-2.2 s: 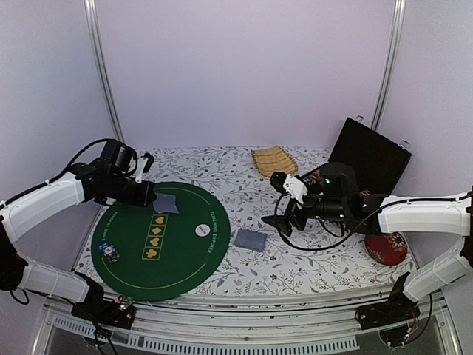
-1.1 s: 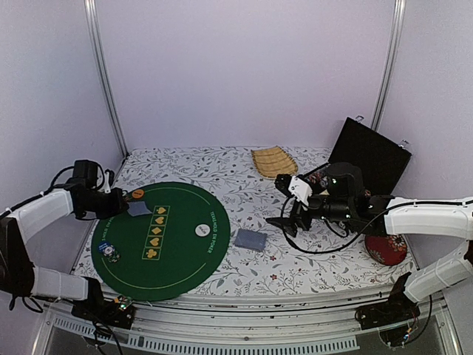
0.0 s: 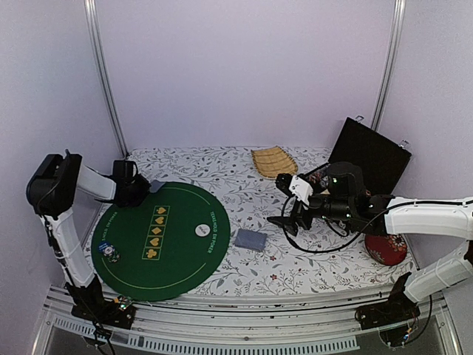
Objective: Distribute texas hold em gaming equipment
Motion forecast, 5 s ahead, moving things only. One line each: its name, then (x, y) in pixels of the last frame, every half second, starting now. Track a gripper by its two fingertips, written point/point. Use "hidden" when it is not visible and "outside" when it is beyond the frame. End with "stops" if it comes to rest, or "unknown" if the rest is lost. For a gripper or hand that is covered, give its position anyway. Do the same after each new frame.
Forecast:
blue-backed playing card: (251, 239) (251, 239) (251, 239) (251, 239) (248, 239) (243, 235) (236, 230) (177, 203) (121, 197) (105, 203) (106, 222)
robot's left gripper: (147, 189)/(147, 189) (146, 190)/(153, 181) (179, 170)/(201, 161) (231, 226)/(249, 231) (236, 233)/(247, 236) (236, 236)/(236, 236) (233, 227)/(233, 227) (166, 197)/(166, 197) (97, 201)/(98, 201) (97, 198)/(97, 198) (98, 219)/(98, 219)
robot's right gripper: (268, 219)/(280, 188) (269, 218)/(281, 187) (271, 224)/(281, 193) (271, 230)/(280, 200) (271, 230)/(280, 200) (271, 230)/(280, 199) (271, 230)/(280, 199) (271, 230)/(280, 200) (271, 228)/(280, 196) stops

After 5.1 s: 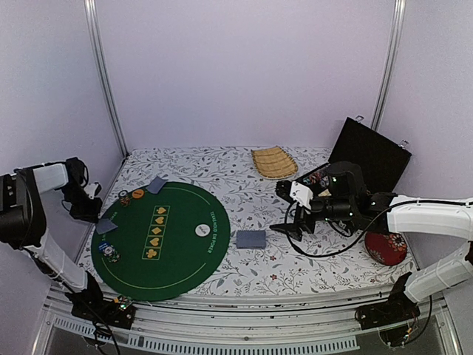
blue-backed playing card: (106, 226) (100, 237) stops
robot's left gripper: (97, 222)/(97, 222) (90, 234)/(90, 234) (84, 233)/(93, 235) (75, 194)/(95, 200) (213, 200)/(237, 208) (240, 227)/(258, 230) (233, 235)/(252, 240) (233, 238)/(247, 242) (229, 234)/(247, 240) (227, 240)/(240, 241) (228, 243)/(239, 243)
robot's right gripper: (271, 227)/(278, 194) (271, 226)/(279, 193) (271, 226)/(279, 193) (278, 208)/(292, 178) (278, 201)/(295, 178) (278, 206)/(296, 185) (277, 208)/(294, 186) (277, 208)/(294, 187) (274, 216)/(288, 192) (268, 243)/(263, 214) (266, 254)/(256, 228)

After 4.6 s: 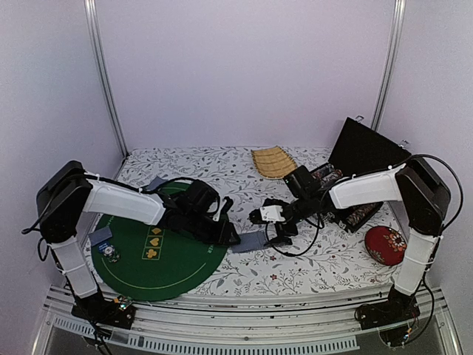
blue-backed playing card: (248, 241) (248, 241) (250, 242) (247, 244) (246, 243) (246, 243) (244, 240) (235, 229) (236, 233) (239, 227) (242, 230)
robot's left gripper: (227, 241)/(239, 241) (229, 242)/(238, 242) (234, 242)/(237, 242) (229, 247)/(229, 247) (225, 244)/(231, 244) (232, 243)/(233, 243) (232, 237)/(233, 237) (224, 225)/(224, 225) (223, 229)/(223, 229) (224, 224)/(224, 224) (228, 230)/(228, 230)
robot's right gripper: (266, 245)/(259, 217) (265, 255)/(255, 229) (262, 256)/(253, 232) (262, 256)/(253, 231) (262, 255)/(253, 231) (262, 256)/(253, 231) (262, 255)/(253, 231) (261, 255)/(253, 230) (263, 233)/(257, 203) (265, 200)/(268, 190) (262, 219)/(263, 215)

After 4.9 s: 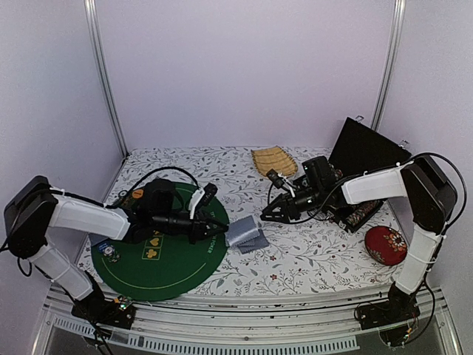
blue-backed playing card: (242, 230) (244, 232) (246, 234) (246, 233) (248, 223) (247, 211) (220, 193) (167, 170) (157, 180) (160, 183) (159, 183)
robot's left gripper: (227, 228)/(227, 228) (232, 232)/(232, 232) (233, 232)/(233, 232) (234, 234)/(234, 235) (228, 229)/(238, 235) (232, 214)/(237, 220) (222, 201)/(222, 201) (149, 169)/(149, 169) (155, 183)/(155, 183) (150, 189)/(157, 183) (151, 160)/(164, 153)
robot's right gripper: (262, 218)/(263, 213) (261, 219)/(263, 215) (252, 224)/(253, 223) (253, 226)/(253, 226) (255, 217)/(255, 217) (254, 200)/(254, 200) (252, 201)/(254, 189) (255, 198)/(264, 182) (259, 199)/(268, 184) (260, 201)/(268, 186) (263, 203)/(272, 186)

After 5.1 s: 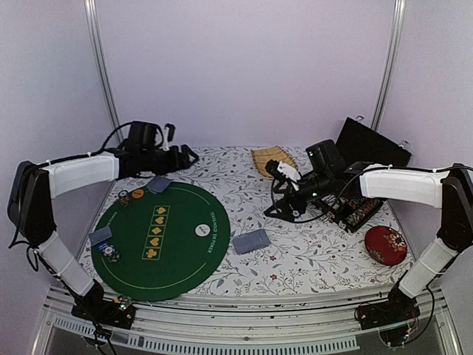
blue-backed playing card: (250, 241) (250, 241) (250, 241) (248, 241) (240, 240) (186, 202) (110, 193) (98, 198) (97, 207) (97, 216) (98, 220)
robot's left gripper: (179, 165)/(197, 159) (218, 234)/(232, 231) (227, 245)/(239, 242) (236, 247)/(236, 247) (227, 242)/(227, 242) (173, 207)/(173, 207) (100, 196)/(100, 196) (94, 201)/(94, 201) (90, 209)/(90, 209) (91, 216)/(91, 216) (91, 222)/(91, 221)
robot's right gripper: (265, 214)/(273, 192) (265, 250)/(260, 223) (263, 254)/(254, 229) (261, 252)/(255, 234) (262, 251)/(255, 226) (260, 231)/(255, 200) (270, 233)/(264, 199) (270, 227)/(265, 191) (270, 230)/(263, 195) stops

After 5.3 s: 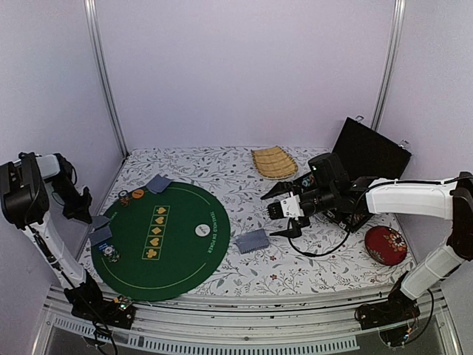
blue-backed playing card: (99, 222) (99, 229) (100, 233) stops
robot's left gripper: (91, 222)/(91, 222) (89, 235)/(89, 235) (86, 234)/(93, 233) (74, 204)/(91, 205) (87, 152)/(111, 149) (159, 180)/(177, 182) (212, 222)/(231, 222) (223, 236)/(237, 235) (229, 238)/(241, 237) (242, 237)/(251, 236) (239, 236)/(249, 238)
robot's right gripper: (271, 234)/(263, 199) (271, 234)/(263, 200) (271, 234)/(262, 200) (265, 213)/(266, 176) (271, 175)/(285, 145) (270, 208)/(274, 175) (262, 237)/(255, 207) (263, 251)/(252, 225) (261, 252)/(253, 231) (257, 256)/(254, 235) (258, 253)/(260, 230)

